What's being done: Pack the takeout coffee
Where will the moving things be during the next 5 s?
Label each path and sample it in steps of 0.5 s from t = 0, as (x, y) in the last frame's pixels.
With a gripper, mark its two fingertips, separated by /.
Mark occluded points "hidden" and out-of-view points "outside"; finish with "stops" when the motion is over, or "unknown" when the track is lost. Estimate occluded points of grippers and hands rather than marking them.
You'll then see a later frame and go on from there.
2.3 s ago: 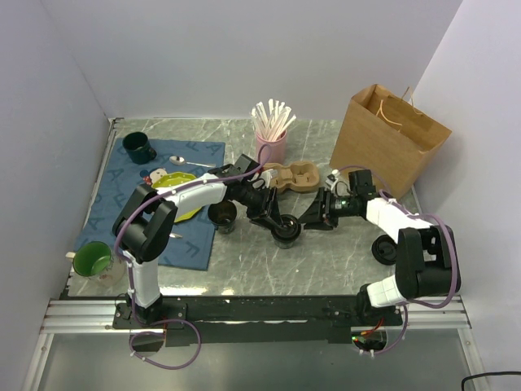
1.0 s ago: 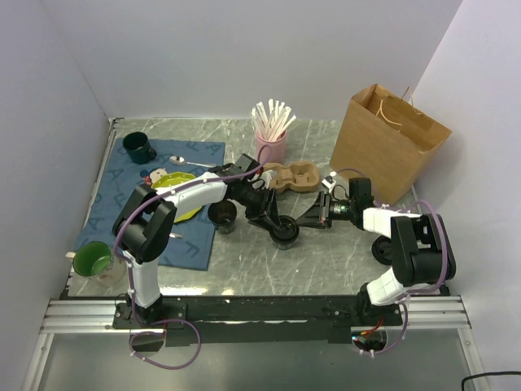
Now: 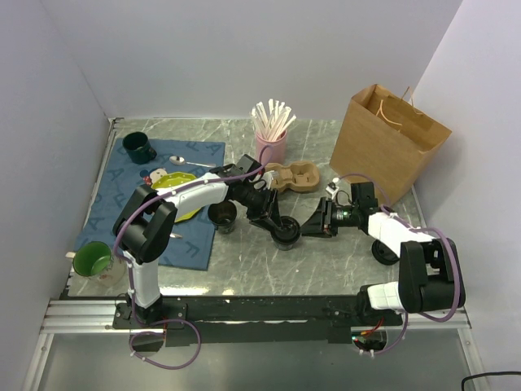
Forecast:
robot's left gripper: (272, 232)/(281, 231) (272, 232)/(281, 231) (275, 230)/(283, 230) (277, 229)/(285, 230) (277, 228)/(285, 229) (276, 230)/(284, 231) (275, 228)/(285, 229) (269, 215)/(285, 216) (257, 190)/(278, 192) (212, 182)/(237, 178) (211, 185)/(234, 182)
robot's right gripper: (298, 230)/(301, 233) (297, 235)/(298, 236) (300, 212)/(305, 215) (299, 215)/(303, 219) (298, 219)/(301, 222) (297, 220)/(298, 221) (298, 214)/(302, 218) (302, 212)/(308, 216) (299, 207)/(318, 211) (283, 216)/(309, 217) (279, 225)/(303, 223)

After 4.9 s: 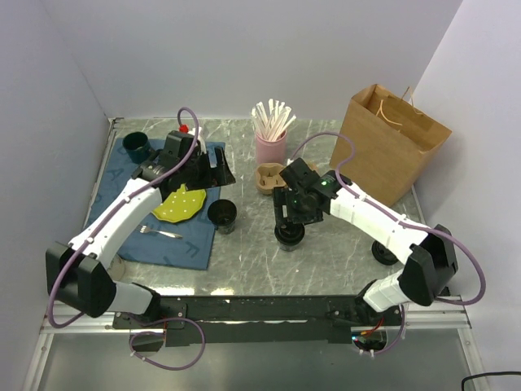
black coffee cup with lid: (289, 234) (289, 234) (289, 234) (290, 234) (302, 231) (337, 229) (352, 224) (352, 219) stops
robot's left gripper: (209, 185)/(233, 181) (220, 196)/(240, 194) (222, 197)/(242, 195) (221, 197)/(241, 194) (218, 197)/(239, 194) (217, 197)/(239, 195) (217, 198)/(239, 196) (217, 196)/(239, 194) (215, 195)/(238, 193) (215, 197)/(237, 196) (216, 199)/(238, 198)
robot's right gripper: (279, 224)/(304, 222) (279, 227)/(303, 224) (279, 230)/(302, 227) (280, 230)/(301, 227) (288, 226)/(310, 224) (337, 223)/(359, 229) (345, 211)/(365, 220) (342, 194)/(365, 206) (354, 121)/(382, 122) (366, 113)/(394, 108) (371, 124)/(392, 119)

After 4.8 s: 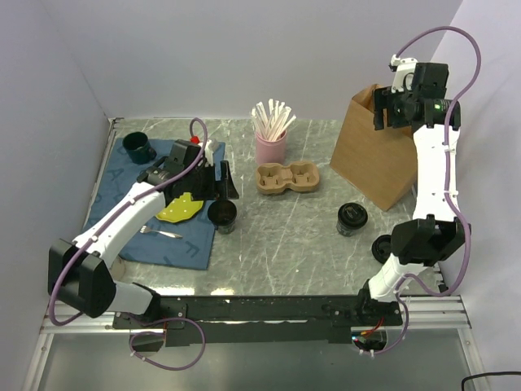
brown paper bag: (388, 146) (388, 146) (393, 139) (393, 113) (367, 76) (336, 133) (306, 190) (299, 218) (294, 227) stops
robot's left gripper: (215, 198)/(237, 197) (217, 199)/(238, 198) (218, 195)/(239, 193) (217, 194)/(239, 191) (200, 176)/(226, 172) (188, 175)/(215, 168) (188, 170)/(216, 163) (190, 171)/(217, 164) (189, 175)/(217, 168) (193, 174)/(219, 165) (188, 174)/(213, 159)
robot's right gripper: (374, 122)/(399, 117) (373, 128)/(385, 124) (386, 114)/(386, 114) (404, 90)/(404, 90) (361, 70)/(361, 70) (314, 144)/(314, 144) (308, 196)/(308, 196) (300, 224)/(300, 224) (284, 235)/(284, 230) (271, 232)/(278, 208) (272, 189)/(289, 172)

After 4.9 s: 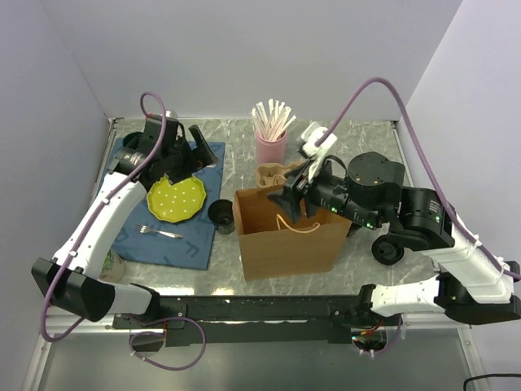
brown paper bag: (291, 229) (291, 229) (291, 229) (290, 230) (276, 230) (267, 229) (261, 228) stops
robot's left gripper: (190, 174)/(216, 160) (186, 172)/(210, 157) (220, 202)/(243, 193) (225, 211)/(235, 208) (215, 210)/(215, 210) (201, 215)/(201, 215) (194, 215)/(194, 215) (195, 211)/(195, 211) (197, 218)/(197, 218) stops
robot's right gripper: (268, 193)/(284, 175) (315, 159)/(338, 153) (333, 160)/(356, 158) (331, 163)/(353, 161) (332, 156)/(353, 159) (309, 160)/(328, 163) (288, 172)/(307, 173) (277, 168)/(296, 169) (276, 170)/(294, 171) (281, 170)/(294, 170) (283, 172)/(293, 172)

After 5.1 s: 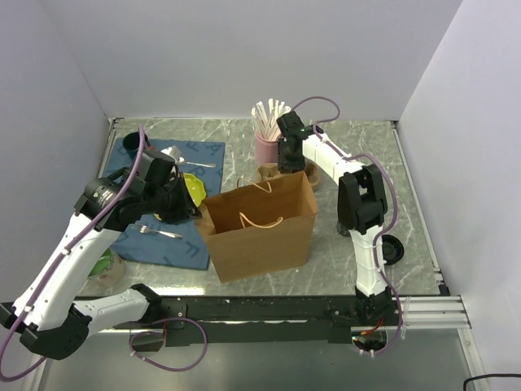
cardboard cup carrier: (287, 176) (297, 175) (301, 174) (304, 173) stops
cardboard cup carrier: (287, 179) (297, 178) (301, 177) (304, 177) stops
robot's right gripper: (283, 172)/(293, 172) (291, 172)/(301, 172) (296, 169)/(305, 169) (297, 169)/(311, 169) (299, 169)/(308, 170) (300, 165)/(310, 166) (296, 167)/(311, 168) (296, 172)/(311, 173) stops

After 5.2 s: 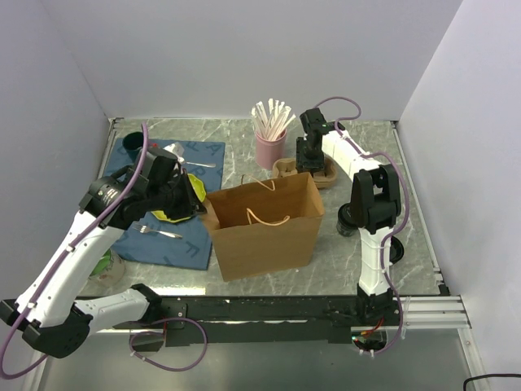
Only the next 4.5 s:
cardboard cup carrier: (305, 170) (307, 165) (309, 160) (311, 152) (318, 129) (320, 124) (306, 158) (279, 179) (279, 192) (281, 197)
robot's left gripper: (204, 210)/(205, 210) (205, 209)/(206, 209) (205, 208)/(206, 207) (204, 208)/(208, 207) (202, 200)/(217, 195) (199, 200)/(215, 194) (197, 203)/(212, 200) (198, 204)/(212, 201) (206, 187)/(221, 185) (234, 179)/(244, 180)
robot's right gripper: (300, 172)/(311, 172) (302, 167)/(312, 168) (304, 167)/(315, 168) (305, 166)/(315, 166) (315, 132)/(325, 134) (318, 108)/(327, 110) (315, 168)/(318, 170) (277, 180)/(282, 183) (282, 191)/(287, 192) (283, 196)/(289, 197)

